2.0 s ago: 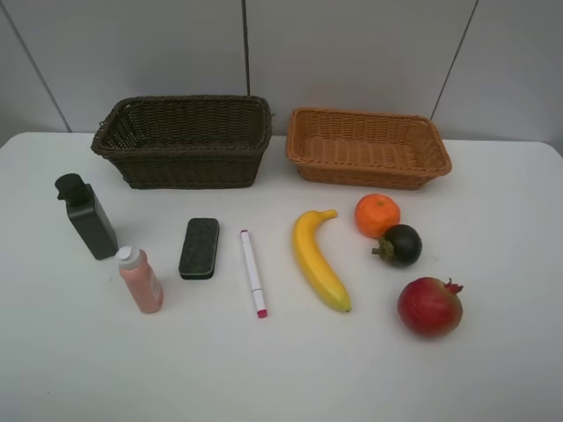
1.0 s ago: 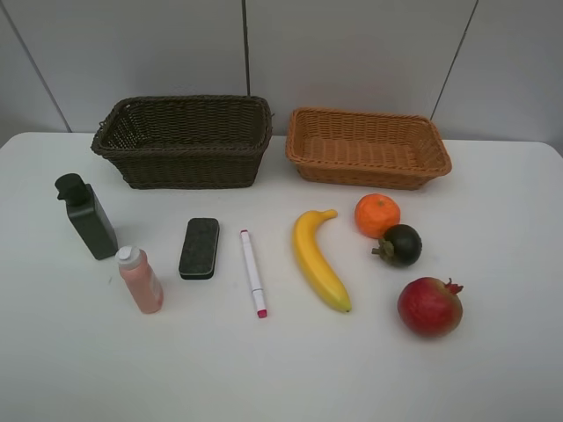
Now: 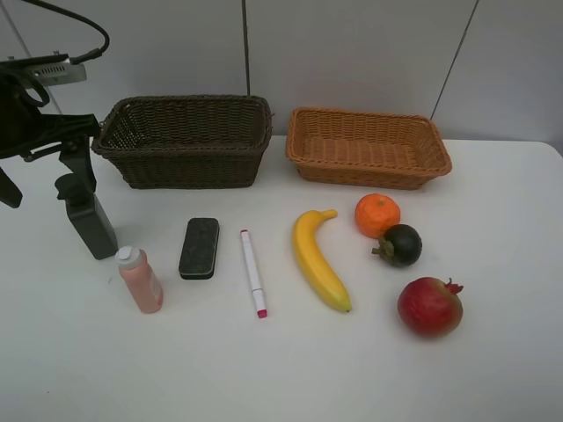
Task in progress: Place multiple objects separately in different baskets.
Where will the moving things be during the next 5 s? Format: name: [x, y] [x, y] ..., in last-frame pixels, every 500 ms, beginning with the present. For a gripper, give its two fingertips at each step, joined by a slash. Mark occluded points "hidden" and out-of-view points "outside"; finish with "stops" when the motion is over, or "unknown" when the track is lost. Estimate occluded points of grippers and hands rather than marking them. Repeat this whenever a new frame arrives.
dark green bottle: [89, 219] [89, 219] [89, 219] [91, 196] [102, 105] [125, 115] [137, 121] [148, 127] stops
left gripper: [17, 207]/[92, 193] [46, 225]/[113, 213] [64, 222]/[119, 211] [70, 190]/[109, 186] [77, 95]/[119, 92] [105, 105]/[139, 103] [91, 103]/[139, 96] [74, 106]/[136, 94] [0, 222]/[63, 207] [24, 265]/[109, 252] [86, 280]/[160, 273]

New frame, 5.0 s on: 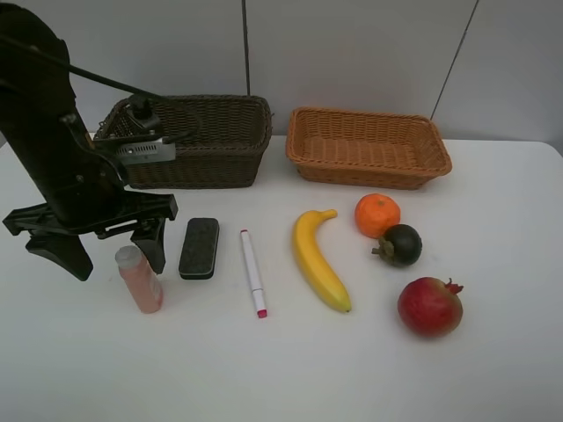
pink bottle with white cap: [140, 280] [140, 280] [140, 280] [138, 282] [139, 244] [162, 154] [186, 112] [188, 142] [183, 146] stops
left gripper: [84, 280]/[159, 273] [103, 279]/[171, 273] [111, 286]/[173, 279] [117, 279]/[163, 282] [118, 234]/[157, 239] [145, 146]/[177, 148] [169, 102]/[198, 101] [162, 114]/[212, 107] [166, 111]/[224, 101] [155, 214]/[215, 205] [157, 260]/[211, 254]

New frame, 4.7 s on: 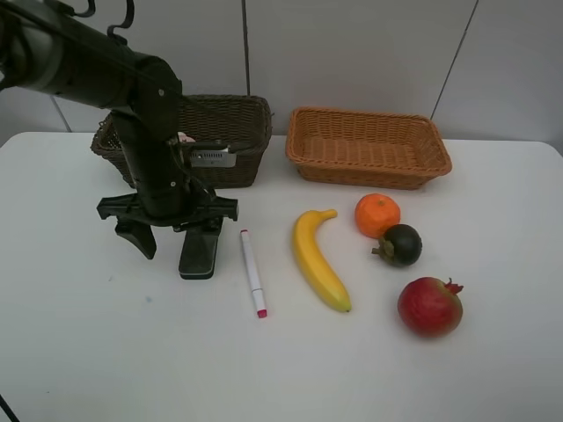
black board eraser: [199, 248] [195, 248] [192, 248] [201, 214] [210, 179] [219, 145] hidden hidden hidden hidden hidden
white marker with pink ends: [253, 273] [253, 273] [253, 273] [253, 273] [253, 273] [253, 273] [253, 273] [253, 273] [253, 273] [251, 274] [230, 260]
left gripper: [150, 258]/[211, 251] [162, 262]/[211, 256] [173, 265]/[211, 262] [174, 217]/[216, 213] [175, 169]/[221, 163] [176, 121]/[226, 114] [201, 177]/[258, 174] [217, 233]/[278, 234] [216, 264]/[274, 267] [218, 272]/[266, 276] [225, 257]/[240, 260]

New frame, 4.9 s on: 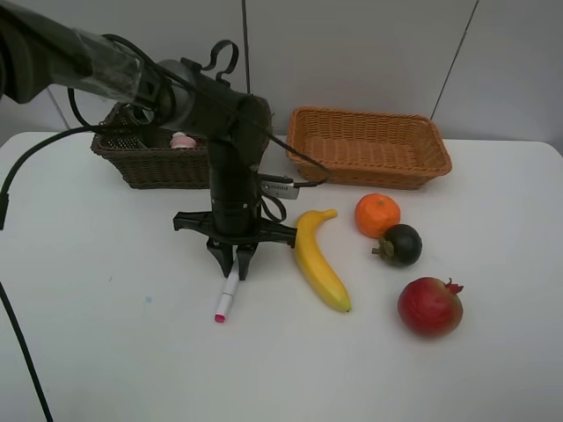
white marker with pink ends: [232, 280] [218, 160] [212, 97] [217, 116] [223, 135] [226, 148] stops
left gripper: [227, 277]/[242, 280] [213, 154]/[228, 155] [179, 80]/[203, 80] [113, 78]/[159, 81] [48, 77]/[116, 82] [2, 115]/[47, 117] outside outside outside outside outside

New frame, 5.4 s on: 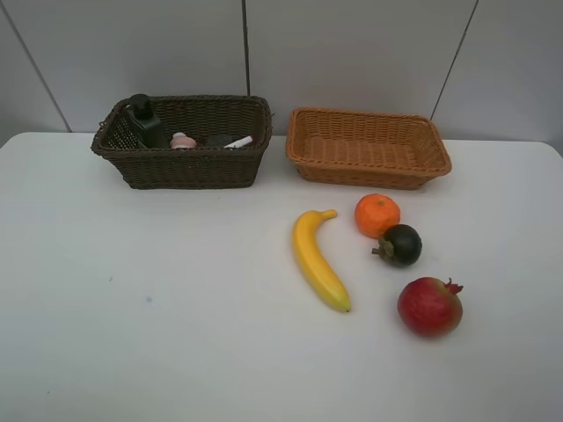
red pomegranate: [430, 307] [430, 307] [430, 307] [430, 307] [432, 307] [434, 308] [437, 214] [400, 125] [406, 137] [392, 146] [391, 143]
right gripper: outside [481, 263]/[559, 267] [442, 285]/[512, 280] [415, 301]/[481, 293] [406, 313]/[470, 305] [403, 327]/[466, 316] [403, 236]/[466, 221] [373, 141]/[423, 129] [387, 145]/[435, 137] [387, 122]/[441, 124] [386, 192]/[443, 186]

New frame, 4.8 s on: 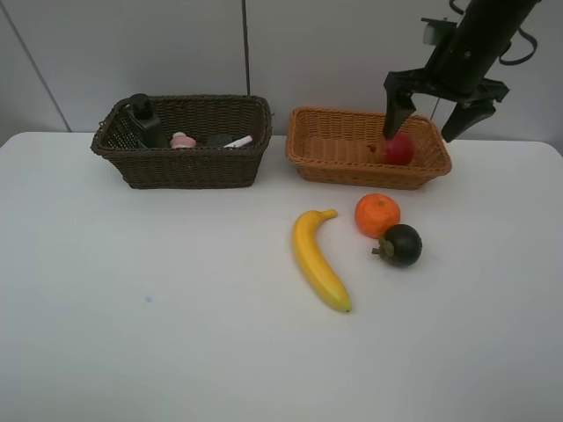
red pomegranate: [396, 149] [385, 137] [389, 141] [390, 143] [390, 145] [390, 145] [390, 145] [389, 142] [388, 136] stops
dark mangosteen: [399, 245] [399, 245] [399, 245] [401, 245] [405, 245] [409, 213] [415, 148] [416, 128] [418, 154] hidden hidden
right gripper: [388, 139]/[446, 141] [384, 246]/[440, 232] [376, 253]/[432, 241] [373, 261]/[426, 249] [376, 270]/[425, 258] [380, 239]/[429, 227] [384, 170]/[432, 162] [382, 136]/[428, 133] [375, 157]/[423, 154] [370, 184]/[424, 178] [366, 211]/[424, 201]

